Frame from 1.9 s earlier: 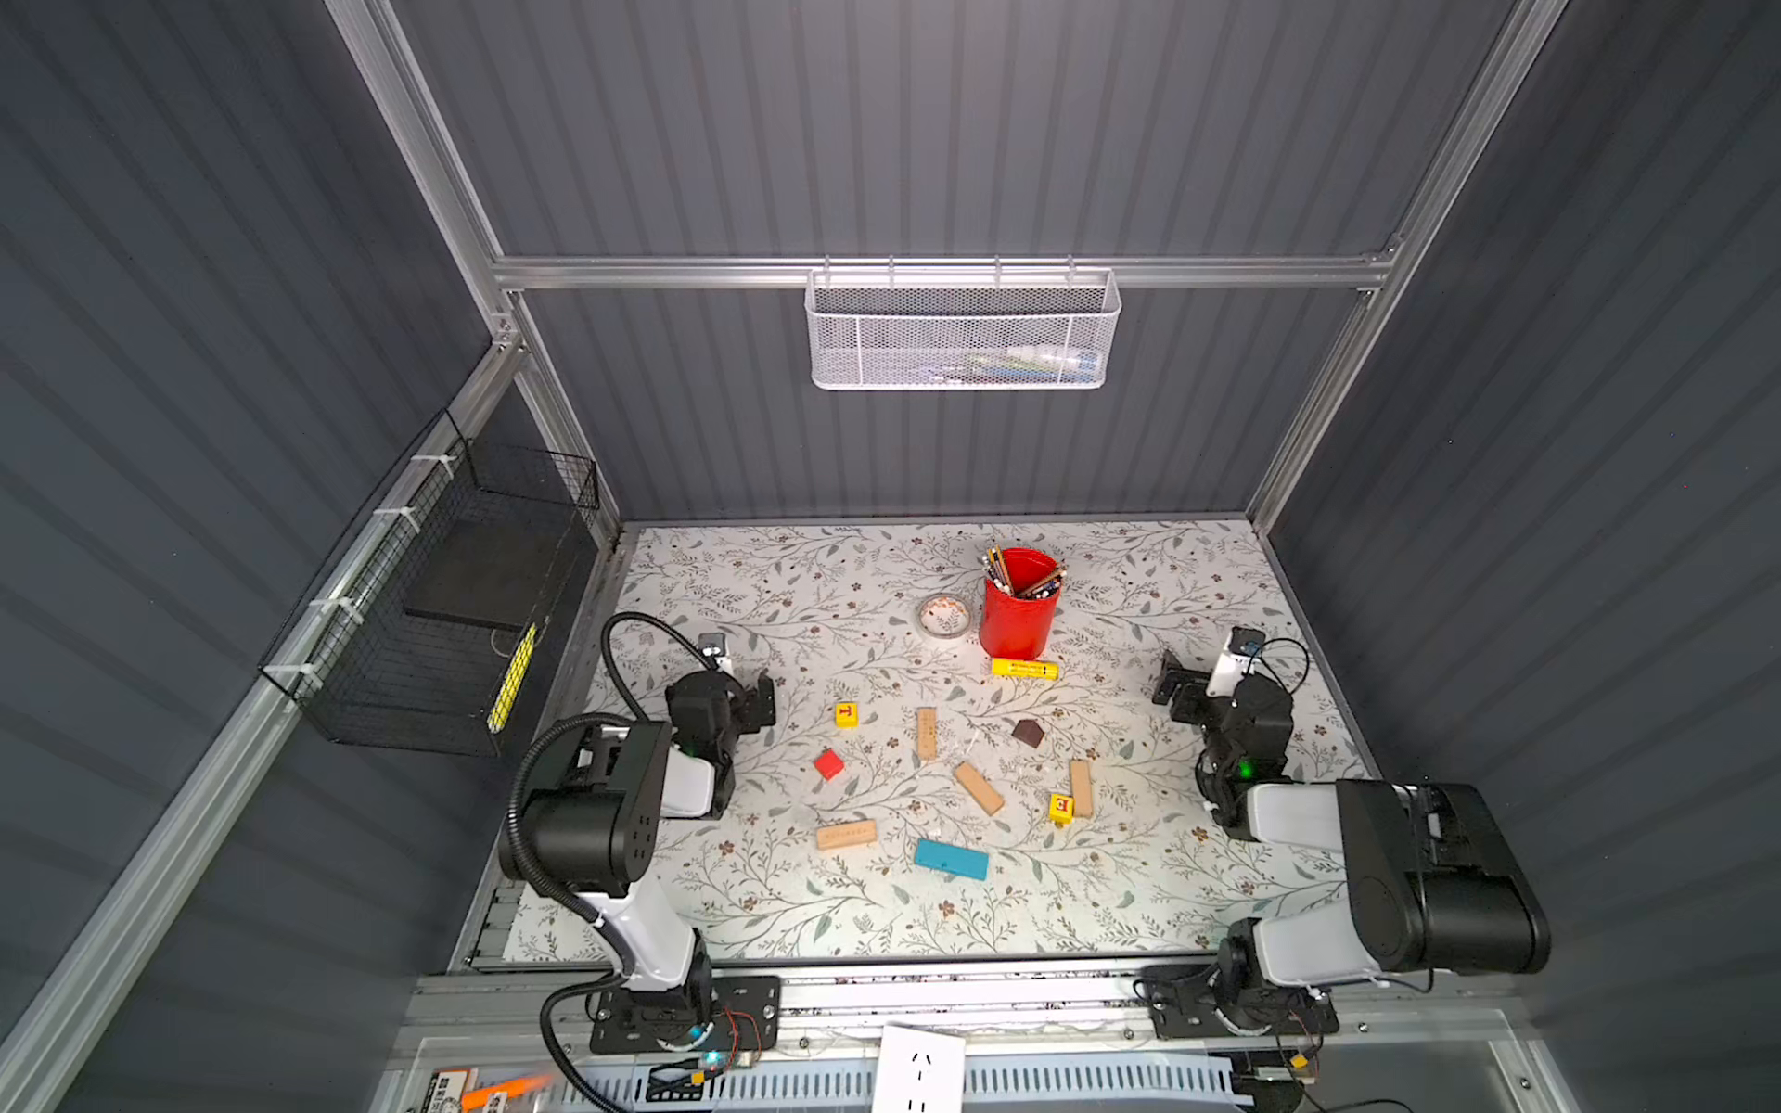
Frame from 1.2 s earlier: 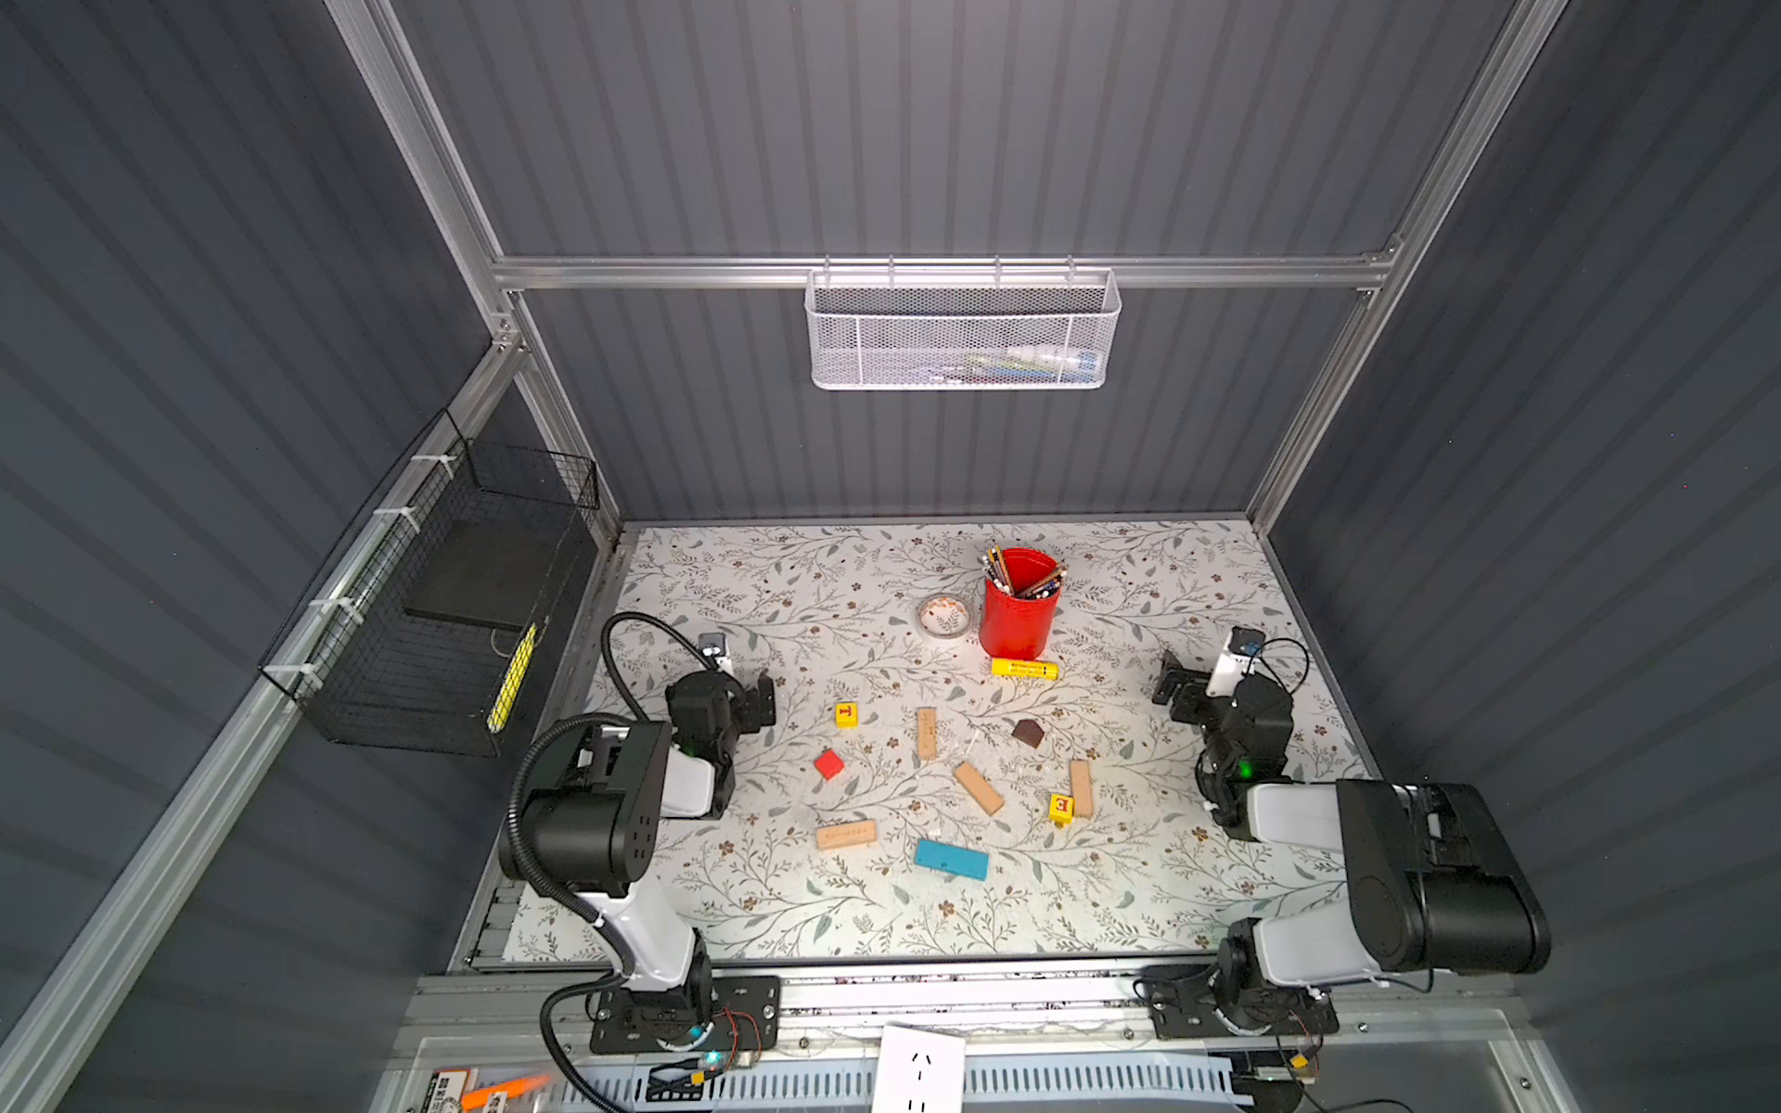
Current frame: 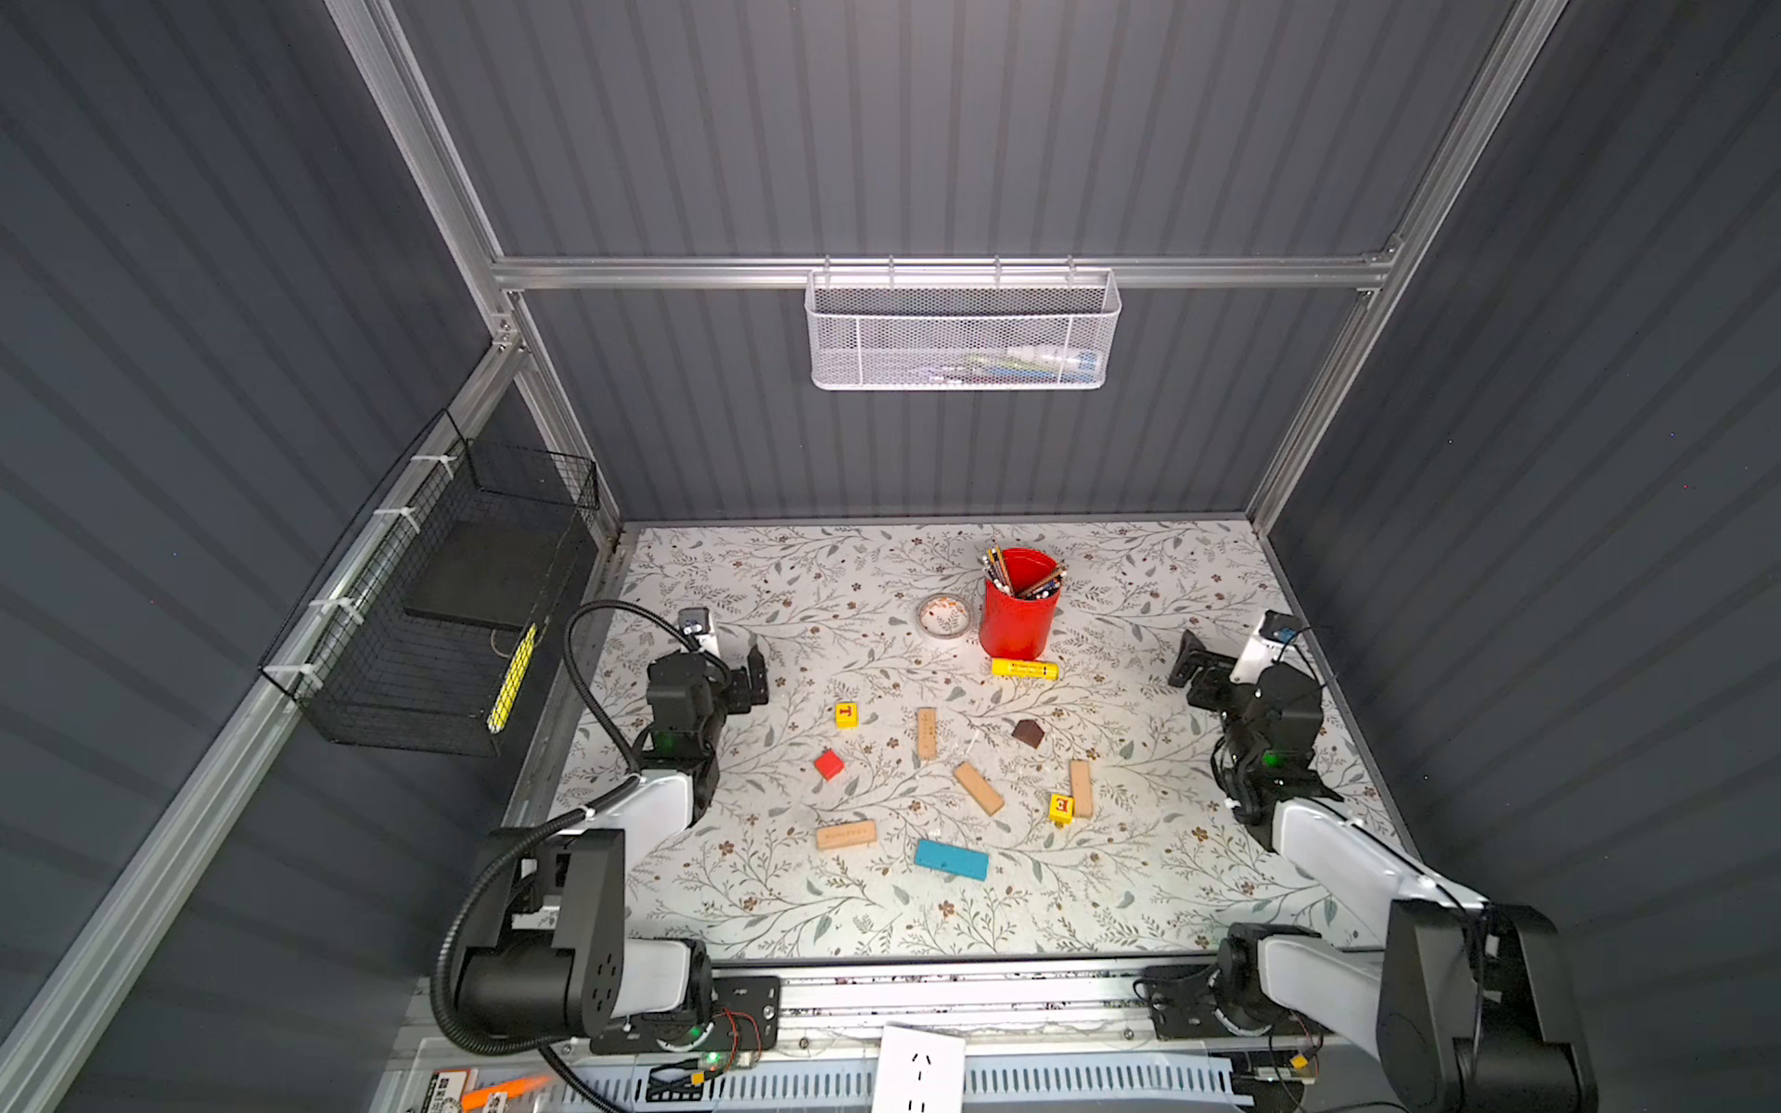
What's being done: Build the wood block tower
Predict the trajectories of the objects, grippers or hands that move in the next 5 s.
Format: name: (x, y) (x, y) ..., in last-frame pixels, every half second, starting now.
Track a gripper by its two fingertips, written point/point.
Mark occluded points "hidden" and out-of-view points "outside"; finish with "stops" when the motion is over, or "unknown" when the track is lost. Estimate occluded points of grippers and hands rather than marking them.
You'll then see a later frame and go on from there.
plain wood block: (927, 732) (927, 732) (927, 732) (927, 732) hidden (927, 732) (920, 740) (909, 758) (902, 771) stops
robot's left gripper: (686, 652)/(754, 649) (675, 651)/(737, 622) (737, 676)/(794, 648) (859, 709)/(917, 703) (916, 726)/(964, 729) (911, 731)/(944, 733) (916, 731)/(932, 731) (893, 758)/(909, 758) (896, 766)/(913, 766) (893, 757)/(924, 755) (873, 754)/(908, 751)
robot's right gripper: (1185, 634)/(1254, 651) (1189, 641)/(1248, 676) (1119, 671)/(1179, 693) (1042, 733)/(1104, 738) (1027, 759)/(1090, 763) (1027, 754)/(1090, 758) (1024, 756)/(1087, 760) (1020, 760)/(1083, 763) (1016, 764)/(1078, 767) (999, 769)/(1062, 761) (969, 803)/(1021, 780)

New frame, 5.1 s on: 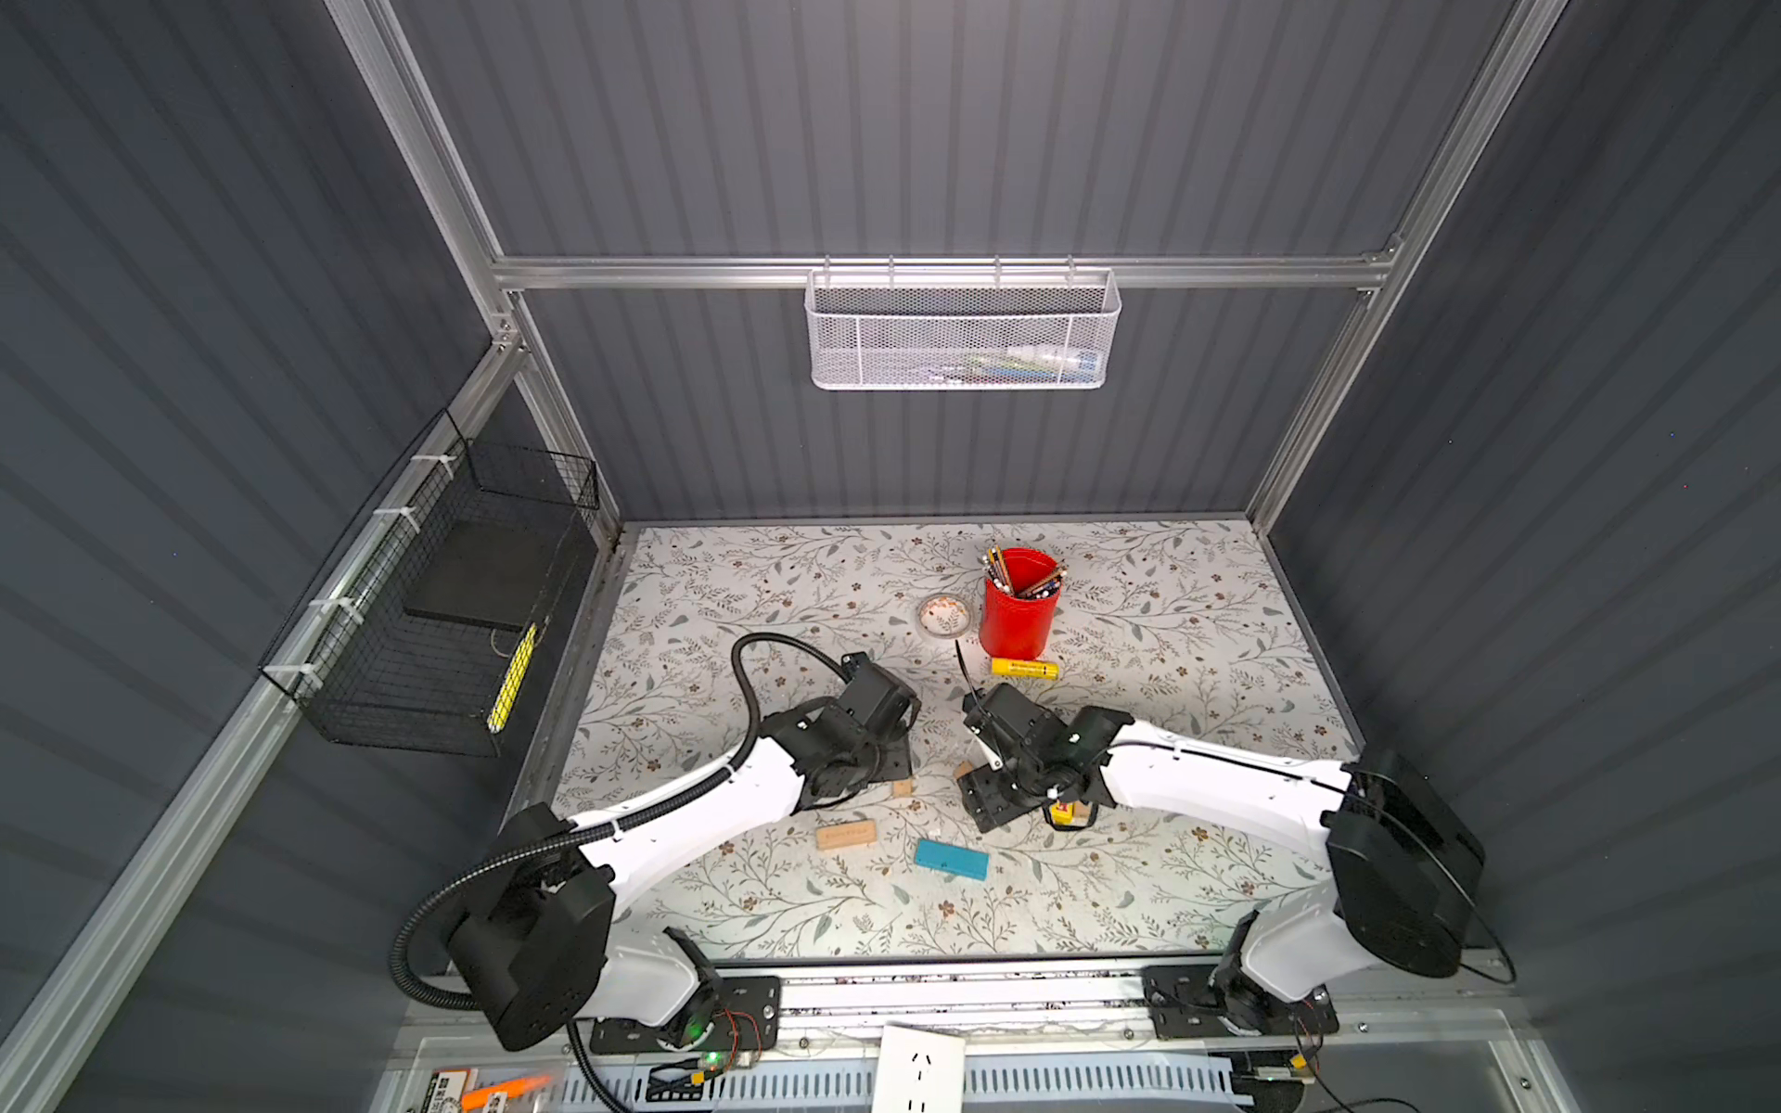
plain wood block: (977, 787) hidden hidden hidden (935, 771) stops
robot's left gripper: (870, 754)/(906, 750) (858, 754)/(896, 747) (848, 755)/(887, 748) (840, 758)/(879, 749) (830, 760)/(868, 748) (839, 760)/(874, 748) (848, 761)/(880, 749) (879, 768)/(904, 759) (889, 771)/(906, 764) stops
robot's right gripper: (967, 806)/(1014, 783) (971, 808)/(1000, 791) (971, 805)/(986, 796) (944, 787)/(960, 783) (932, 777)/(949, 776) (929, 783)/(948, 782) (924, 783)/(953, 784) (934, 777)/(955, 781) (934, 774)/(949, 778) (929, 772)/(938, 774) (926, 771)/(933, 773)

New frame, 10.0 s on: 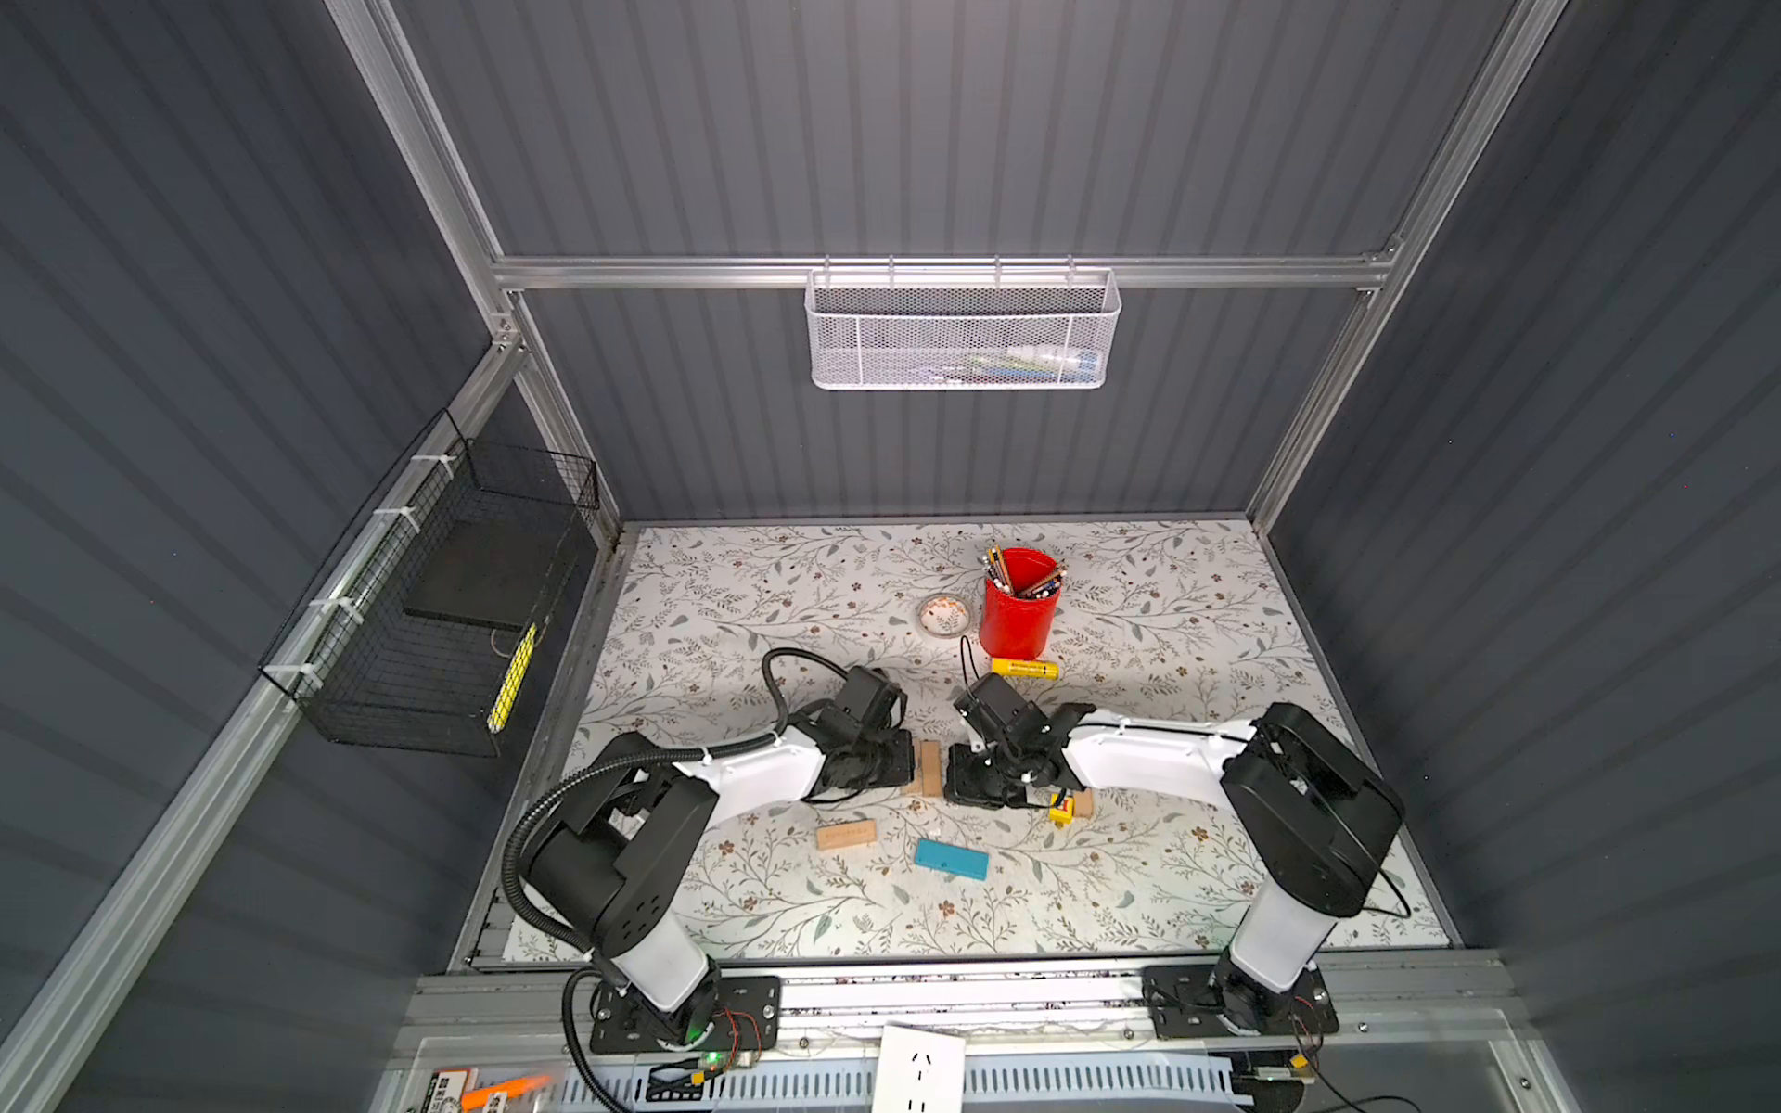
plain wood block: (843, 832) (843, 832) (843, 832) (843, 832) (843, 832) (843, 832) hidden (846, 832) (853, 825) (859, 821) (880, 799)
robot's left gripper: (901, 767)/(915, 766) (907, 770)/(917, 769) (910, 772)/(922, 770) (901, 772)/(916, 769) (864, 775)/(895, 769) (831, 838)/(873, 808) (834, 861)/(871, 820) (841, 837)/(872, 803) (845, 826)/(868, 810) (855, 822)/(870, 815) (868, 804)/(884, 801)
robot's right gripper: (944, 795)/(954, 796) (938, 777)/(950, 779) (934, 775)/(946, 778) (935, 771)/(951, 774) (944, 755)/(971, 756) (947, 792)/(984, 787) (948, 782)/(993, 776) (967, 773)/(1014, 770) (972, 772)/(1018, 771) (967, 765)/(1013, 768) (967, 753)/(1014, 761)

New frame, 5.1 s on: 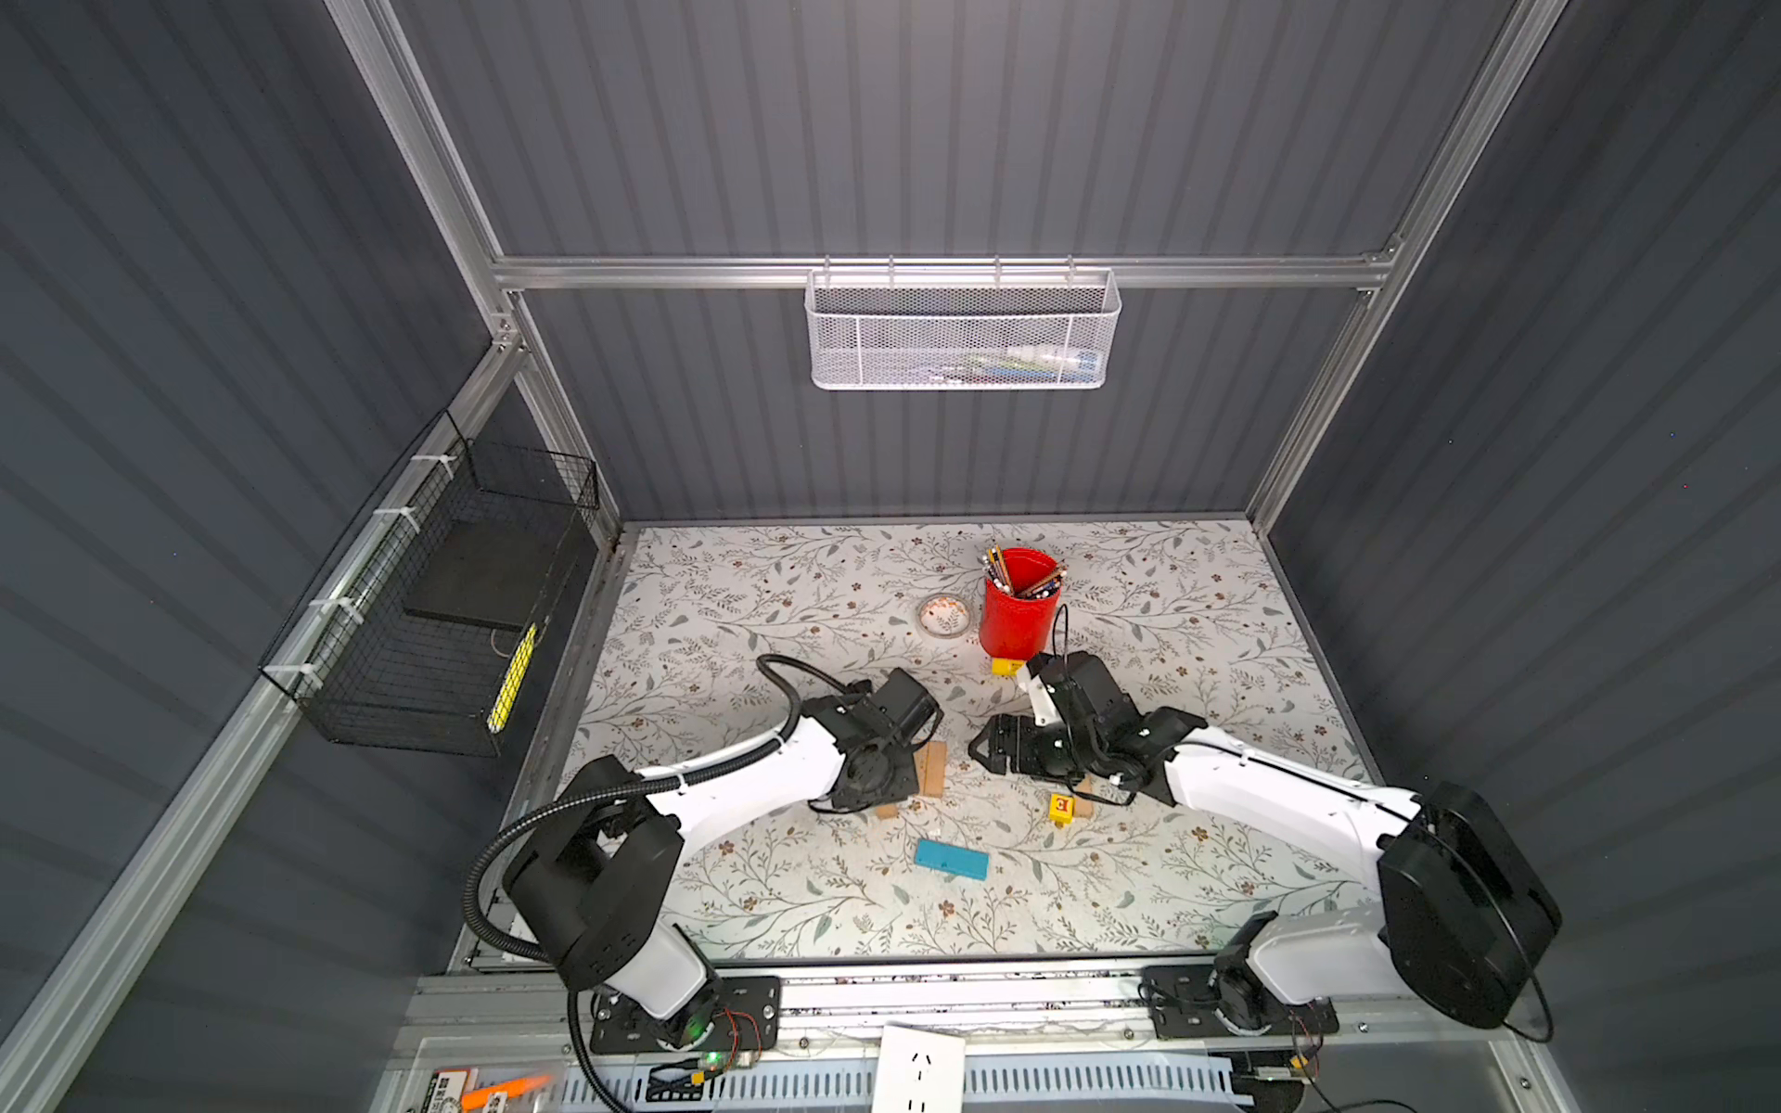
plain wood block: (885, 793) (914, 758) stops
robot's left gripper: (879, 790)/(895, 787) (917, 755)/(933, 755) (915, 761)/(931, 763) (915, 762)/(931, 764) (916, 760)/(931, 762) (912, 760)/(927, 762) (911, 761)/(926, 762) (909, 759)/(928, 761) (907, 760)/(931, 762) (900, 740)/(938, 740) (879, 740)/(932, 741)
robot's right gripper: (970, 750)/(1017, 759) (982, 746)/(1030, 760) (984, 745)/(1032, 759) (986, 747)/(1034, 761) (987, 746)/(1035, 760) (987, 745)/(1036, 760) (986, 745)/(1036, 760) (986, 744)/(1035, 759) (986, 743)/(1035, 758) (1001, 748)/(1053, 762) (1049, 779)/(1111, 792)

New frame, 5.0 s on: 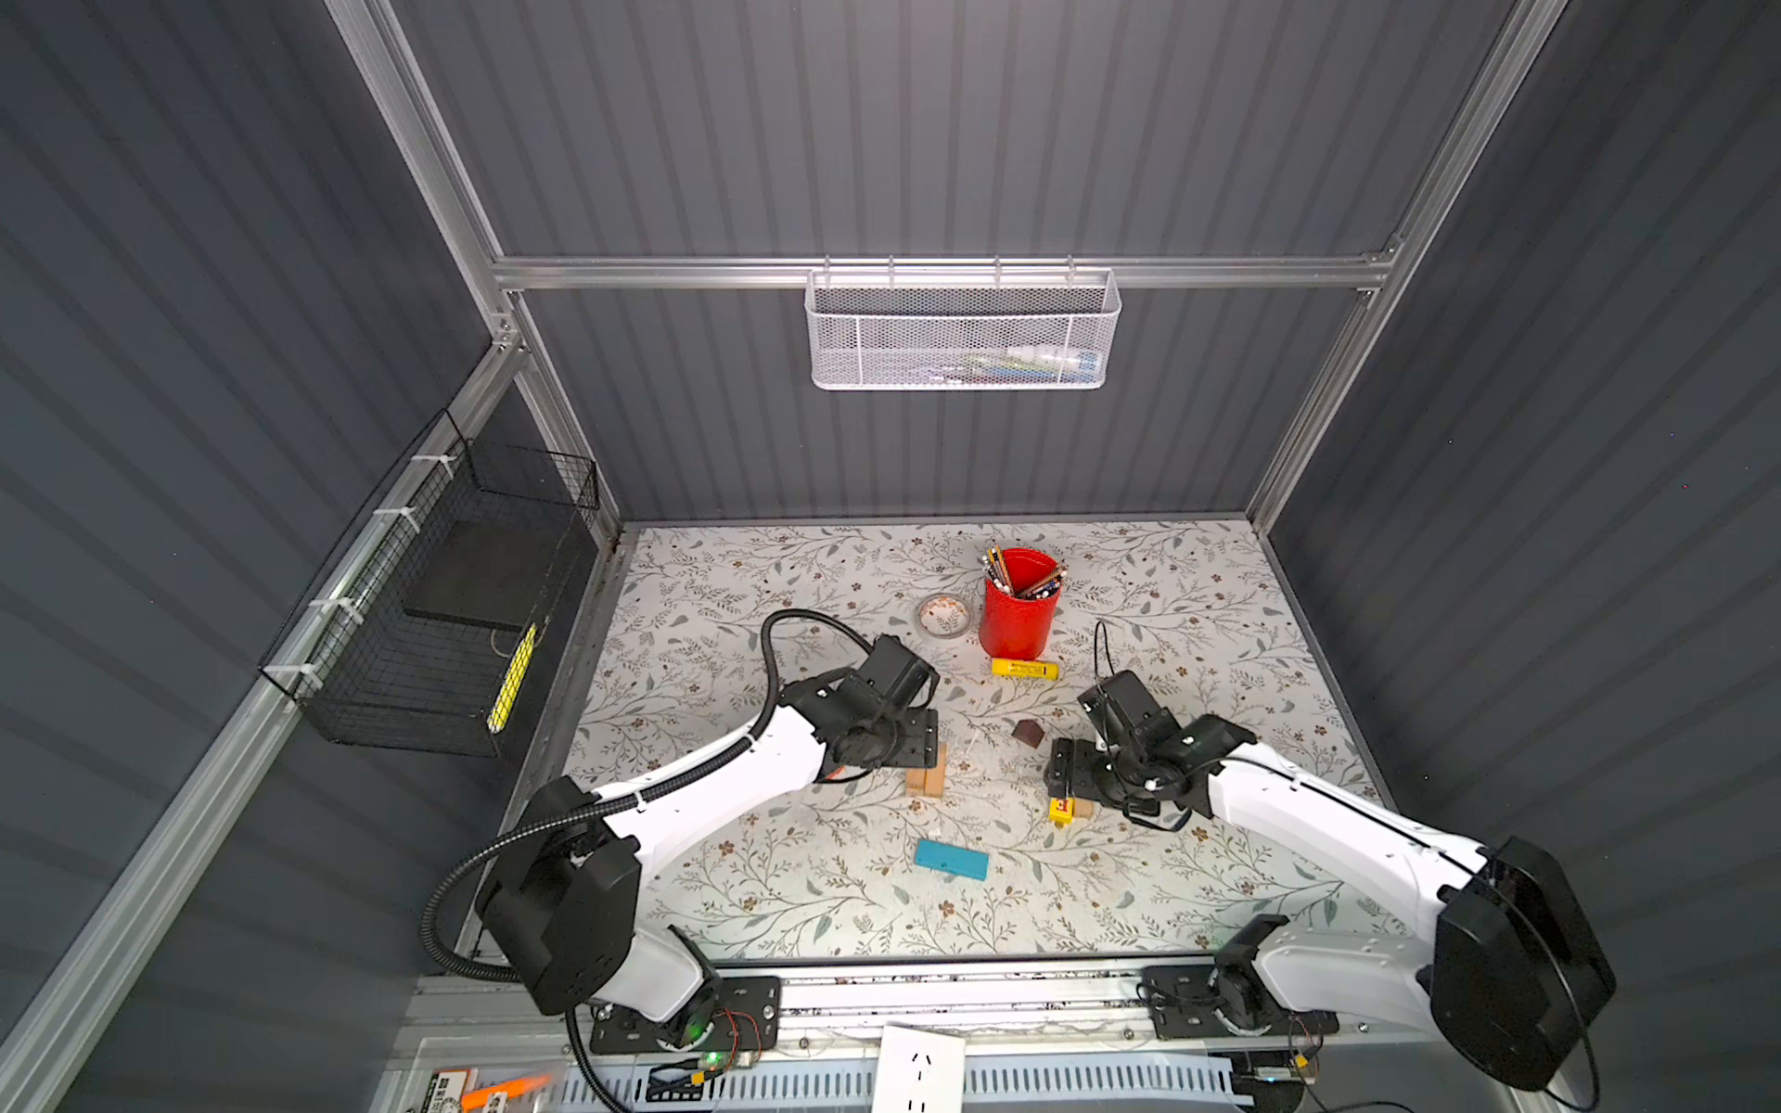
plain wood block: (1080, 787) hidden (1080, 787) (1080, 787) (1084, 787) (1068, 769) (1006, 762) (959, 768) (945, 768) stops
robot's left gripper: (880, 740)/(932, 741) (872, 733)/(940, 737) (872, 730)/(940, 734) (870, 728)/(939, 732) (869, 727)/(937, 731) (846, 725)/(915, 721) (823, 752)/(882, 742) stops
robot's right gripper: (1047, 777)/(1109, 790) (1067, 802)/(1126, 815) (1070, 783)/(1115, 792) (1068, 780)/(1100, 785) (1073, 779)/(1090, 781) (1072, 749)/(1090, 751) (973, 754)/(990, 755) (945, 763)/(962, 765) stops

